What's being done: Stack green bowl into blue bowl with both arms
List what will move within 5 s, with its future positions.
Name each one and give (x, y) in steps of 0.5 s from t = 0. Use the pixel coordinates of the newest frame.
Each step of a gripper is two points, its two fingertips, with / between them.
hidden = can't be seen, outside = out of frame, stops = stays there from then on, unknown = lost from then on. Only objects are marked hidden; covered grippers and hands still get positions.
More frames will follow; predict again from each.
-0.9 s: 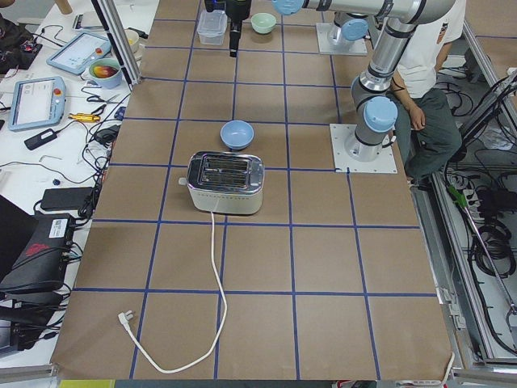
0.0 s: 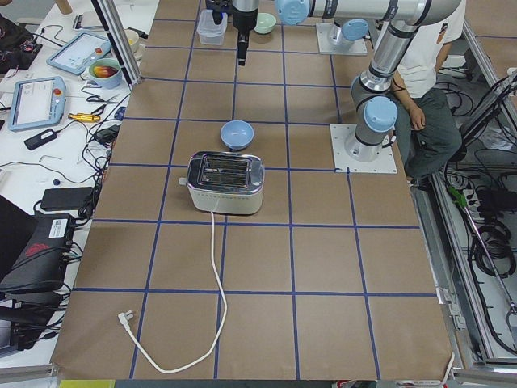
blue bowl: (237, 134) (237, 134) (237, 134) (237, 133) (242, 104) (247, 75) (247, 69) (246, 72) stops
robot's left gripper: (242, 67)/(243, 50) (236, 109)/(237, 93) (237, 128)/(239, 113) (242, 127)/(242, 122) (237, 110)/(237, 109) (244, 64)/(244, 64) (249, 62)/(248, 61) (247, 69)/(247, 68) (235, 62)/(236, 54) (227, 59)/(227, 43) (237, 61)/(238, 42)
robot's right gripper: outside outside outside outside outside outside outside (266, 6)/outside (268, 16)/(269, 9) (269, 17)/(269, 16) (265, 16)/(265, 16)

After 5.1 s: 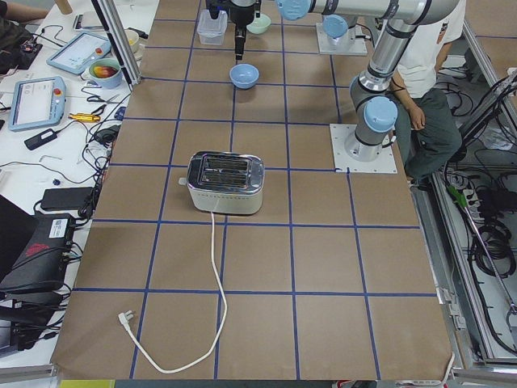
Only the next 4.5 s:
green bowl: (258, 23) (250, 34) (249, 52) (247, 65) (246, 69) stops
robot's left gripper: (239, 60)/(240, 42) (234, 69)/(236, 52) stops
robot's right gripper: (262, 17)/(262, 17) (253, 28)/(253, 27) (250, 47)/(250, 46) (253, 59)/(253, 59) (252, 63)/(252, 62) (244, 57)/(247, 52) (238, 22)/(242, 11) outside outside outside

